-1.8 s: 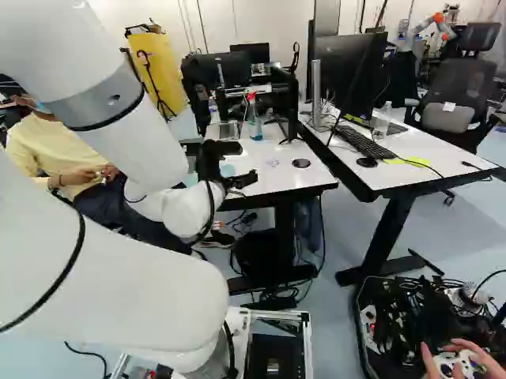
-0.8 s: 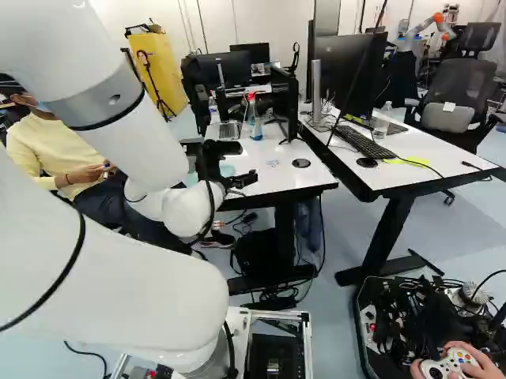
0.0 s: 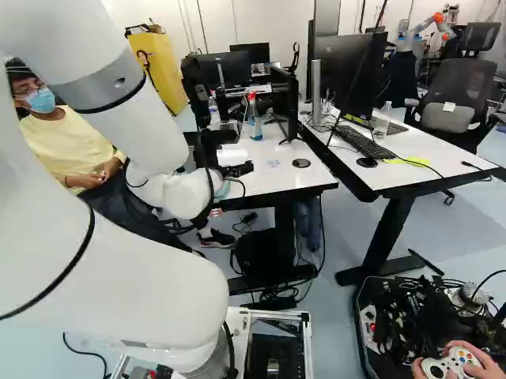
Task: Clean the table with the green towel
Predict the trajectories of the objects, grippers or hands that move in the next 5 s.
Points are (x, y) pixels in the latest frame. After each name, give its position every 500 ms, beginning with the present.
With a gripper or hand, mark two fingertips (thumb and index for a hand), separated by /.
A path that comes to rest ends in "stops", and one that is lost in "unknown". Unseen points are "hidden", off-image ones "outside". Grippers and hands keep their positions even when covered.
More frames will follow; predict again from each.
robot's right gripper: (215, 166)/(249, 165) (208, 169)/(241, 167) (201, 170)/(233, 167) (199, 170)/(231, 166) (200, 173)/(232, 169) (201, 177)/(232, 173) (201, 177)/(232, 174) (201, 180)/(233, 176) (202, 180)/(231, 177) (214, 180)/(222, 179) (215, 179)/(220, 178)

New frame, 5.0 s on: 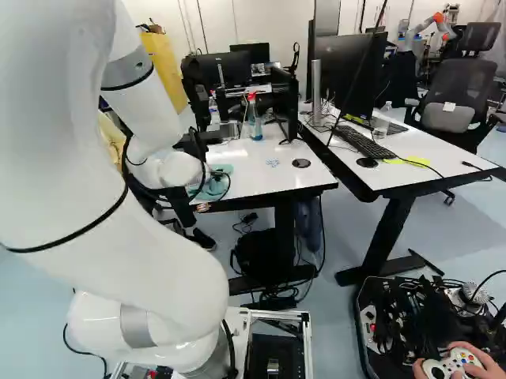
green towel: (210, 182) (216, 178) (222, 174) (232, 171) (244, 169) (256, 170) (269, 171) (279, 169) (283, 169) stops
seated person's left hand: outside outside (101, 194)/(96, 201) (84, 215)/(82, 223) (96, 224)/(92, 235) outside outside outside outside outside outside
seated person's right hand: outside outside outside outside outside outside (126, 170)/(131, 176) (118, 169)/(123, 178) outside outside (148, 162)/(155, 167)
robot's right gripper: (215, 179)/(220, 178) (216, 171)/(221, 171) (224, 167)/(230, 166) (236, 163)/(241, 163) (248, 161)/(253, 161) (261, 165)/(267, 165) (272, 163)/(277, 164) (282, 161)/(287, 162) (286, 162)/(291, 163) stops

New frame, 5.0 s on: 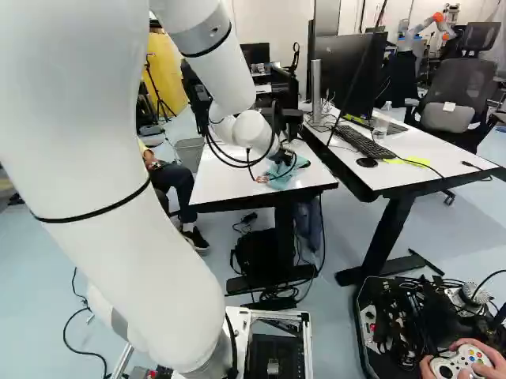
green towel: (284, 171) (283, 173) (282, 174) (282, 175) (282, 174) (281, 169) (275, 163) (267, 162) (263, 167) (270, 170) (268, 168)
operator's right hand: (472, 366)/(450, 347) (473, 366)/(450, 347) (472, 365)/(450, 347) (472, 365)/(450, 347) (476, 356)/(450, 347) stops
seated person's left hand: outside outside outside outside outside outside (87, 189)/(89, 198) (82, 197)/(83, 208) (72, 212)/(70, 221) (69, 212)/(68, 221) (73, 212)/(73, 221)
robot's right gripper: (286, 165)/(291, 165) (285, 167)/(290, 168) (284, 172)/(289, 173) (284, 174)/(289, 175) (284, 173)/(289, 174) (285, 167)/(290, 167) (279, 161)/(284, 162) (268, 160)/(273, 161) (265, 165)/(270, 165) (276, 167)/(281, 168) (281, 163)/(286, 164)

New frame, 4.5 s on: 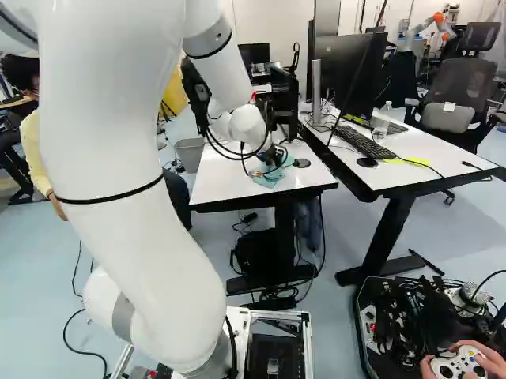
green towel: (270, 170) (268, 168) (265, 166) (264, 165) (270, 167) (274, 171) (272, 171) (260, 172) (258, 167) (256, 162) (254, 157)
operator's left hand: (470, 373)/(431, 356) (469, 374)/(431, 356) (468, 376)/(432, 355) (467, 377)/(432, 355) (468, 377)/(431, 355) (467, 375)/(432, 355) (463, 377)/(432, 355) (463, 375)/(431, 353) (460, 373)/(431, 354) (458, 371)/(430, 356) (455, 370)/(430, 357)
seated person's left hand: (69, 212)/(68, 221) (73, 212)/(73, 221) (78, 211)/(77, 220) (81, 210)/(80, 220) (77, 212)/(76, 220) outside outside outside outside outside outside
robot's right gripper: (276, 167)/(281, 168) (281, 163)/(286, 164) (273, 160)/(277, 160) (265, 163)/(270, 164) (274, 165)/(279, 166) (279, 167)/(284, 168) (277, 164)/(282, 165) (264, 166)/(270, 166) (258, 163)/(263, 163) (258, 161)/(263, 162) (257, 150)/(262, 150)

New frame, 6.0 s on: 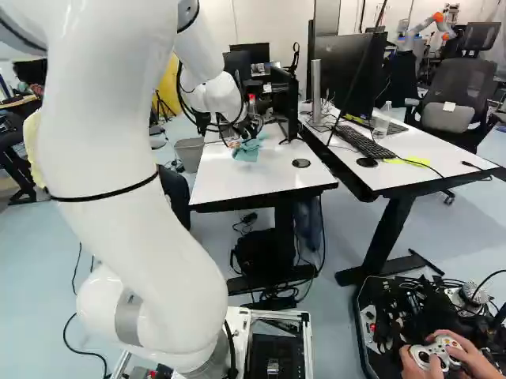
green towel: (248, 146) (244, 143) (240, 139) (239, 140) (240, 143) (240, 145) stops
white game controller: (436, 353) (440, 355) (444, 358) (447, 358) (448, 356) stops
operator's left hand: (434, 356)/(407, 347) (437, 358)/(410, 348) (441, 359)/(414, 350) (445, 360)/(416, 350) (449, 361)/(417, 350) (449, 361)/(419, 349) (450, 361)/(420, 347) (449, 360)/(420, 347) (449, 360)/(420, 347) stops
operator's right hand: (447, 348)/(427, 339) (452, 352)/(432, 341) (457, 356)/(436, 343) (459, 355)/(439, 342) (460, 351)/(442, 339) (461, 354)/(442, 339) (462, 356)/(441, 340) (463, 354)/(441, 340) (464, 352)/(441, 340) stops
robot's right gripper: (252, 140)/(257, 140) (249, 135)/(254, 135) (244, 132)/(248, 132) (241, 132)/(245, 132) (242, 136)/(246, 135) (243, 140)/(247, 140) (243, 142)/(247, 141) (243, 144)/(247, 144) (243, 148)/(247, 148) (243, 149)/(247, 149) (238, 147)/(242, 147)

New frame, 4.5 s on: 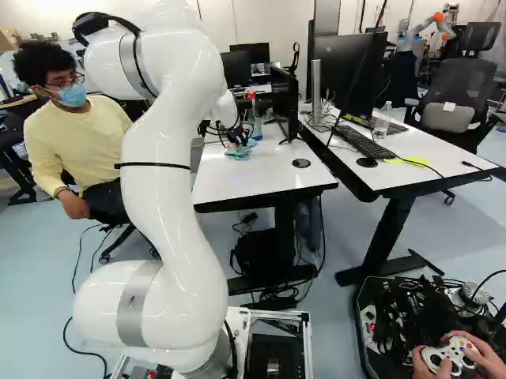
green towel: (240, 148) (237, 147) (229, 146) (222, 149) (217, 151) (222, 154) (227, 152) (225, 150) (218, 151) (217, 153) (222, 154)
operator's left hand: (446, 359)/(421, 346) (449, 361)/(423, 344) (450, 361)/(423, 344) (455, 363)/(423, 345) (459, 365)/(422, 345) (457, 361)/(422, 345) (452, 359)/(424, 343) (453, 361)/(425, 343) (459, 367)/(425, 343) stops
robot's right gripper: (243, 149)/(247, 149) (238, 147)/(242, 147) (229, 147)/(233, 147) (220, 148)/(224, 148) (218, 152)/(222, 152) (226, 154)/(230, 154) (234, 151)/(238, 151) (227, 149)/(231, 149) (218, 150)/(222, 150) (218, 154)/(222, 154) (228, 153)/(232, 153)

